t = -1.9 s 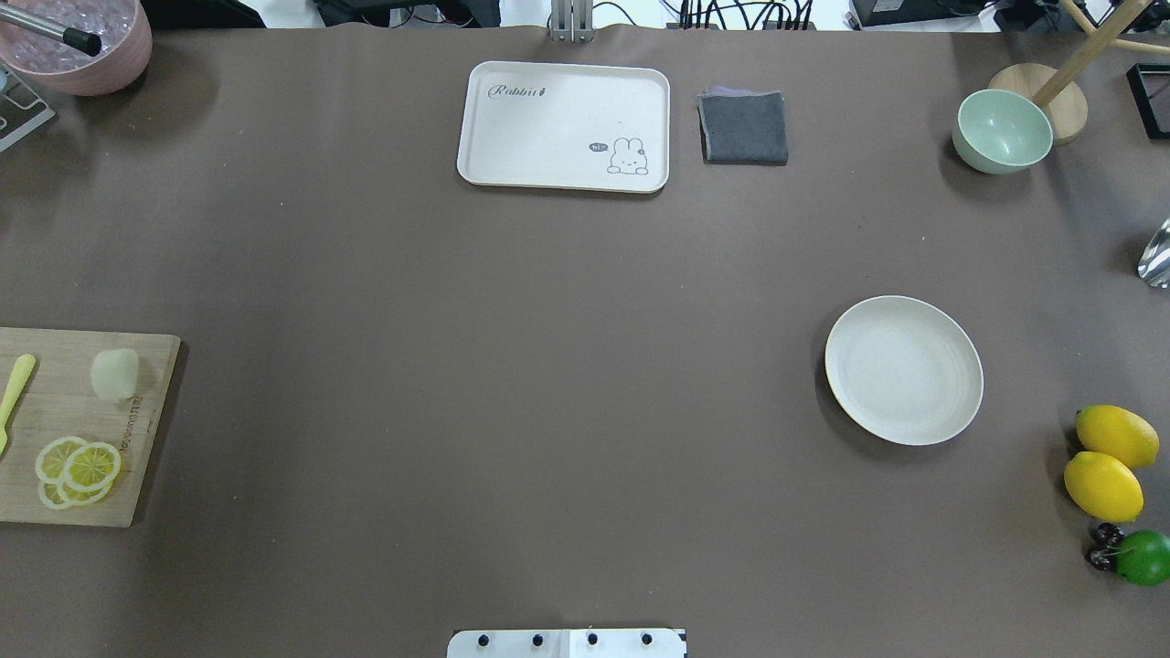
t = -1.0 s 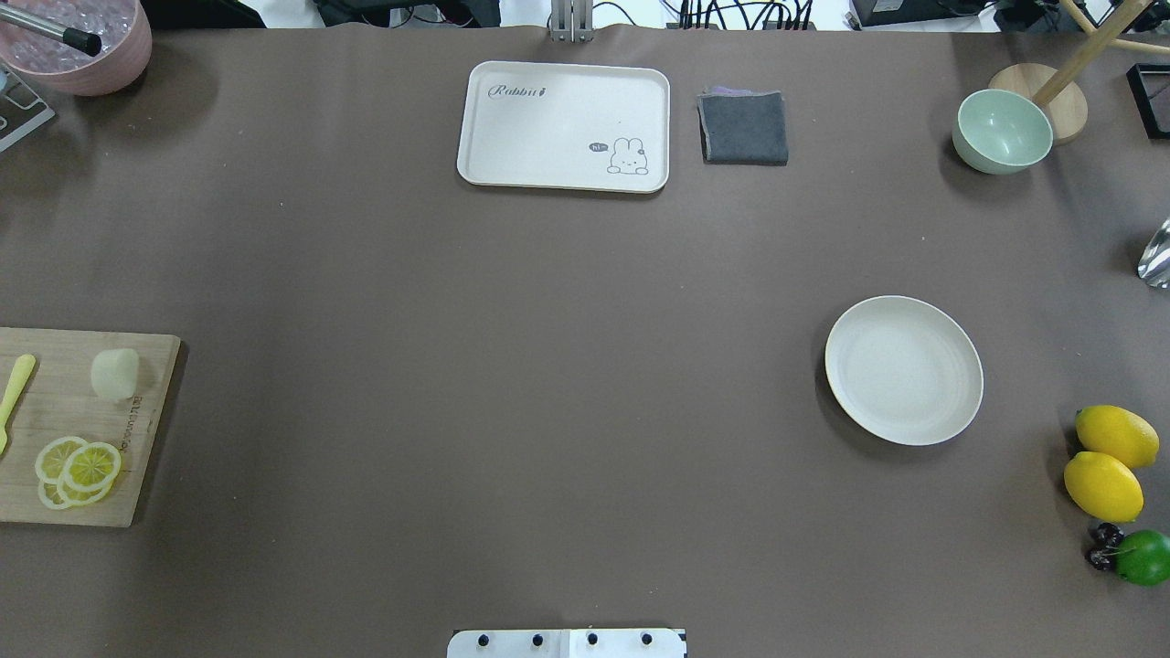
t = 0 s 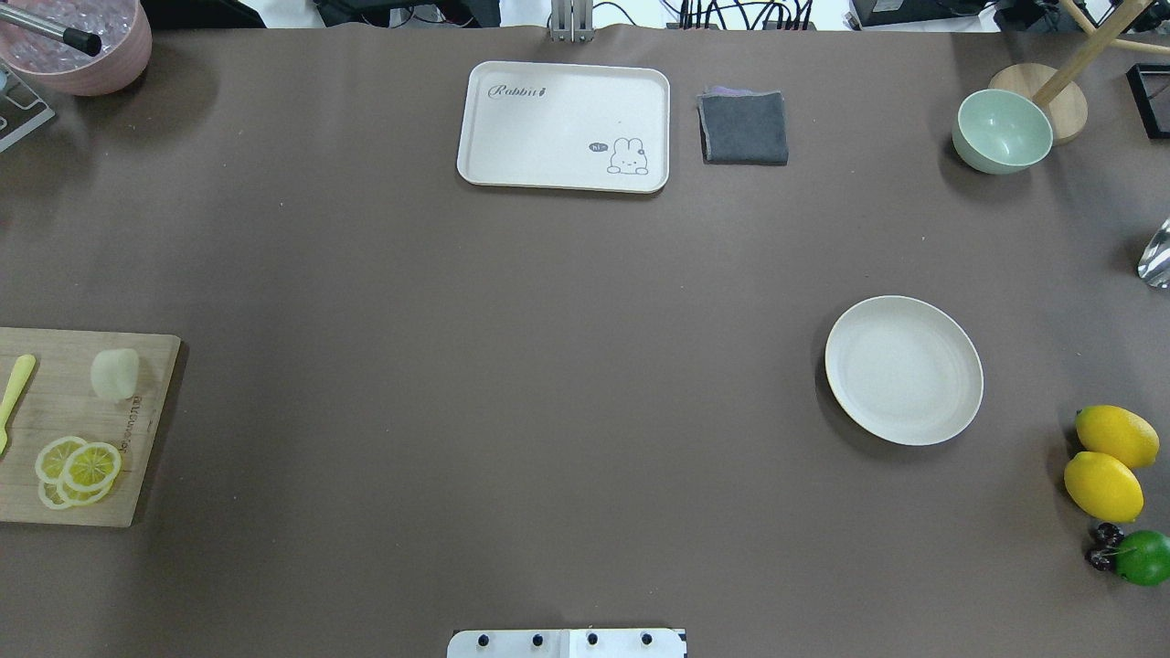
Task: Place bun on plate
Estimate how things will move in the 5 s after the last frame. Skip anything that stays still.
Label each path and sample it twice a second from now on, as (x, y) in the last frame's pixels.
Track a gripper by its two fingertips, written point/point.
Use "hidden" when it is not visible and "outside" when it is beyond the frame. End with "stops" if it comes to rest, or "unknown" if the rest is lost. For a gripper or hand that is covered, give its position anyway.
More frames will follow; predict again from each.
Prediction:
round white plate: (903, 369) (903, 369) (903, 369) (903, 369) (903, 369) (903, 369) (903, 369) (903, 369) (895, 367) (833, 332) (735, 332)
robot's left gripper: outside outside outside outside outside outside/(10, 292) outside/(27, 288) outside/(60, 295) (8, 307)/(75, 304) (51, 346)/(117, 341) (54, 374)/(118, 370)
robot's right gripper: outside outside outside outside outside (1147, 317)/outside (1041, 342)/(1092, 345) (970, 348)/(1011, 348) (950, 359)/(968, 359) (910, 334)/(913, 334) (818, 325)/(821, 326)

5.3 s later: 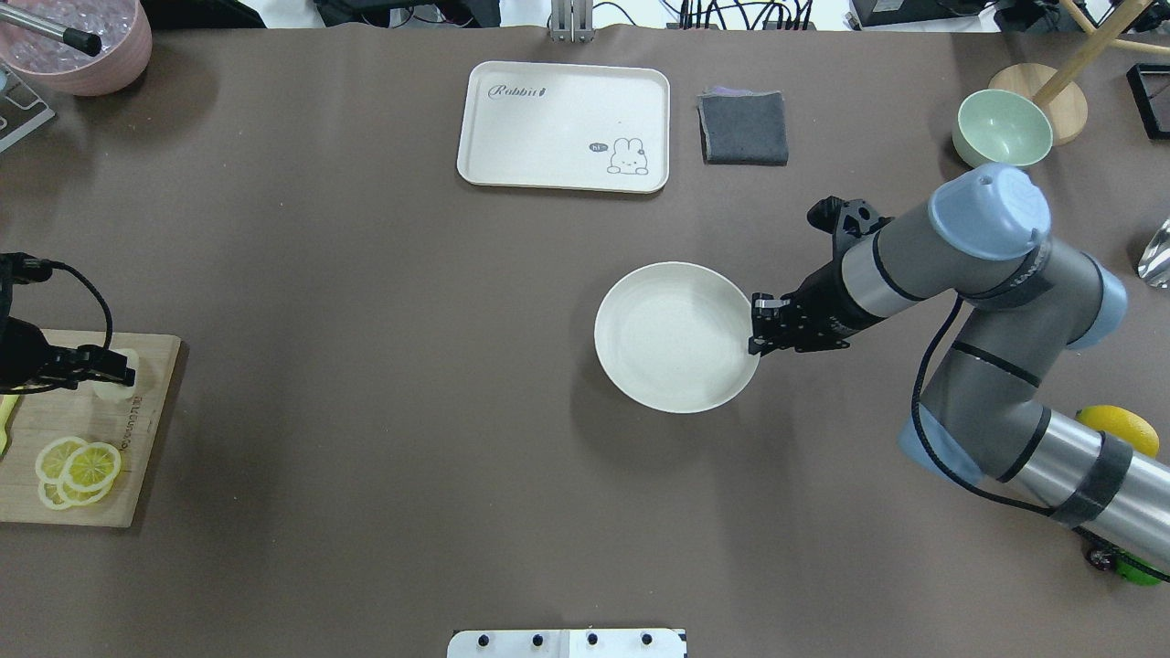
round white plate: (676, 336) (631, 362) (586, 387) (563, 400) stops
pale steamed bun: (115, 373) (136, 363) (158, 354) (225, 352) (340, 358) (454, 364) (534, 380) (570, 408) stops
robot's left gripper: (71, 380)/(128, 377) (104, 378)/(132, 377) (134, 366)/(150, 365) (179, 347)/(194, 346) (290, 323)/(306, 320) (441, 339)/(457, 334) (543, 389)/(561, 384) (560, 409)/(581, 404) (540, 412)/(601, 399) (469, 338)/(541, 328) (200, 240)/(272, 253)
robot's right gripper: (756, 347)/(758, 348) (684, 392)/(687, 393) (642, 411)/(645, 412) (622, 401)/(653, 412) (670, 337)/(731, 359) (821, 293)/(881, 307) (961, 295)/(1020, 300) (997, 304)/(1057, 308) (1005, 310)/(1065, 314) (1021, 301)/(1081, 306) (1113, 287)/outside

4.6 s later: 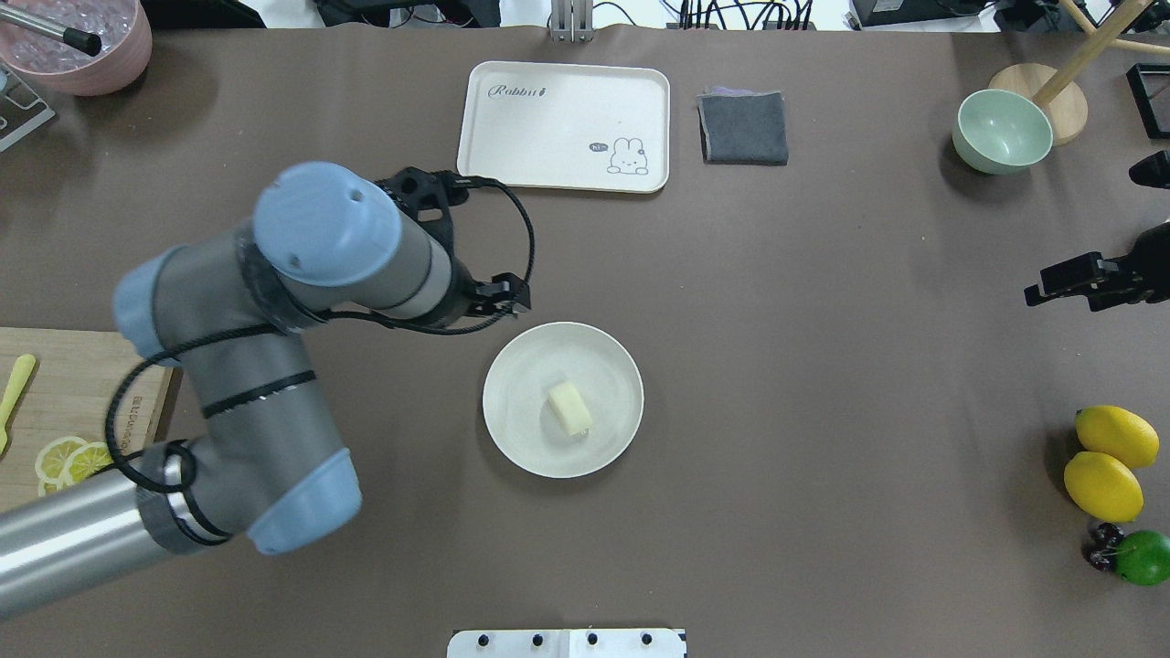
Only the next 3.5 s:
robot's left gripper: (433, 320)/(507, 312) (150, 230)/(222, 246) outside outside outside outside stops
robot's right gripper: (1030, 298)/(1091, 303) (1136, 284)/outside outside outside outside stops

